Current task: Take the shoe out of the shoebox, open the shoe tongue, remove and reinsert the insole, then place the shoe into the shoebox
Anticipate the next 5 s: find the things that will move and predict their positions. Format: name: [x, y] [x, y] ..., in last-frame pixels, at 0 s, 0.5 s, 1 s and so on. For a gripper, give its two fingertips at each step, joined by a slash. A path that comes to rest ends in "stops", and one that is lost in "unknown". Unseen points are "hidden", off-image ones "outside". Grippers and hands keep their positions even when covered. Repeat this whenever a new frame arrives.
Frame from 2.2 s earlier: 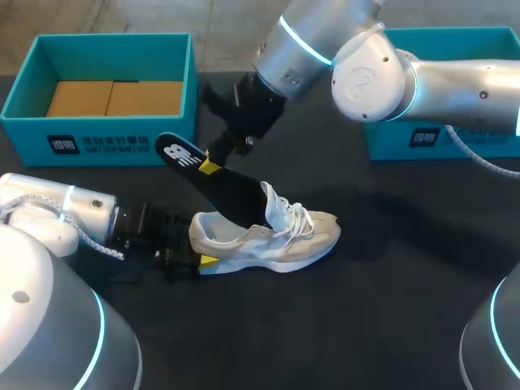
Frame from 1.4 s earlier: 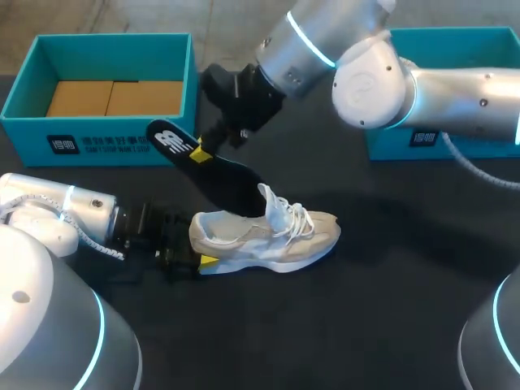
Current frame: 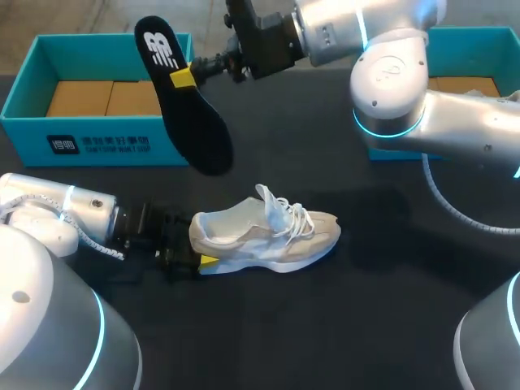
black insole: [185, 99] [206, 104] [223, 125] [237, 138] [246, 141] [252, 136] [282, 130] [306, 143] [315, 167] [323, 175] [326, 171]
robot's right gripper: [173, 81]/[173, 80] [193, 86]/[193, 85] [209, 105]/[210, 104] [226, 121]/[227, 121] [231, 122]/[231, 122] [239, 112]/[239, 112] [271, 96]/[271, 96] [299, 109]/[299, 109] [307, 134]/[307, 135] [316, 143]/[316, 143] [318, 138]/[319, 138]

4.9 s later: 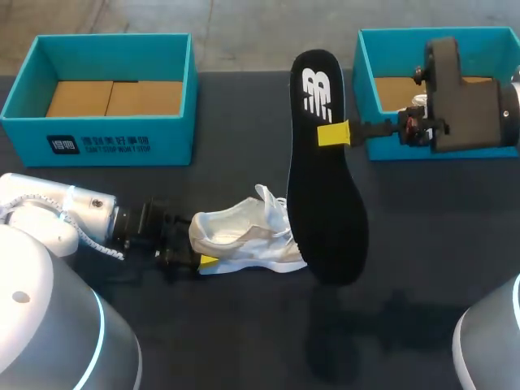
robot's left gripper: [219, 230]/[217, 260] [219, 230]/[217, 260] [218, 230]/[216, 264] [214, 227]/[212, 261] [202, 220]/[201, 253] [184, 210]/[182, 243] [183, 211]/[181, 244] [183, 211]/[181, 244] [186, 210]/[183, 244] [191, 200]/[185, 233] [199, 199]/[192, 233]

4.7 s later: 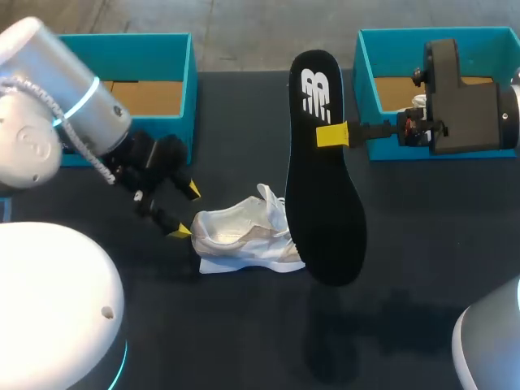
robot's left gripper: [194, 200]/[187, 234] [199, 200]/[193, 233] [203, 199]/[198, 232] [211, 197]/[207, 229] [212, 196]/[208, 229] [212, 196]/[208, 228] [212, 196]/[208, 229] [212, 197]/[208, 229] [224, 185]/[221, 218] [248, 182]/[248, 214] [256, 191]/[256, 222]

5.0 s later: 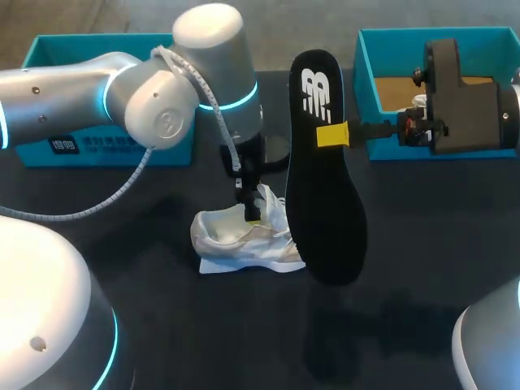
white and beige sneaker: [263, 236] [263, 234] [260, 232] [254, 223] [257, 228] [257, 228] [258, 231] [257, 232] [256, 234] stops
robot's left gripper: [256, 191]/[256, 222] [260, 205]/[260, 218] [258, 210]/[257, 214] [255, 202]/[253, 206] [259, 210]/[257, 213] [257, 209]/[255, 213] [258, 214]/[256, 219] [258, 215]/[256, 219] [255, 215]/[254, 220] [253, 216]/[252, 221] [250, 212]/[247, 221]

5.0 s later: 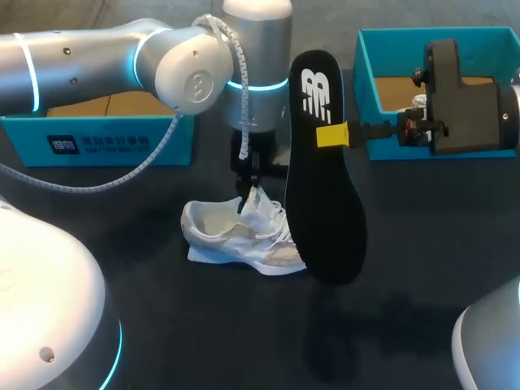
white and beige sneaker: [254, 236] [255, 236] [255, 236] [255, 236] [255, 236] [255, 235] [254, 232] [249, 229] [251, 224] [252, 217] [252, 215]
robot's left gripper: [250, 212]/[247, 221] [252, 201]/[244, 227] [248, 196]/[239, 225] [249, 194]/[238, 225] [253, 197]/[246, 222] [254, 208]/[251, 217] [252, 212]/[251, 214] [249, 208]/[248, 209] [255, 205]/[253, 205] [259, 195]/[257, 195] [259, 196]/[258, 196]

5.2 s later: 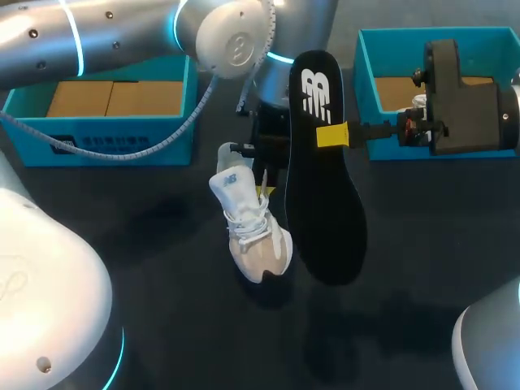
white and beige sneaker: [251, 215] [259, 217] [264, 219] [261, 228] [260, 235] stops
robot's left gripper: [260, 197]/[258, 197] [273, 201]/[271, 201] [277, 203]/[275, 203] [273, 214]/[271, 213] [271, 220]/[269, 220] [283, 227]/[269, 223] [303, 214]/[262, 205] [306, 188]/[262, 183] [299, 164]/[253, 165] [287, 150]/[246, 159] [283, 148]/[245, 163]

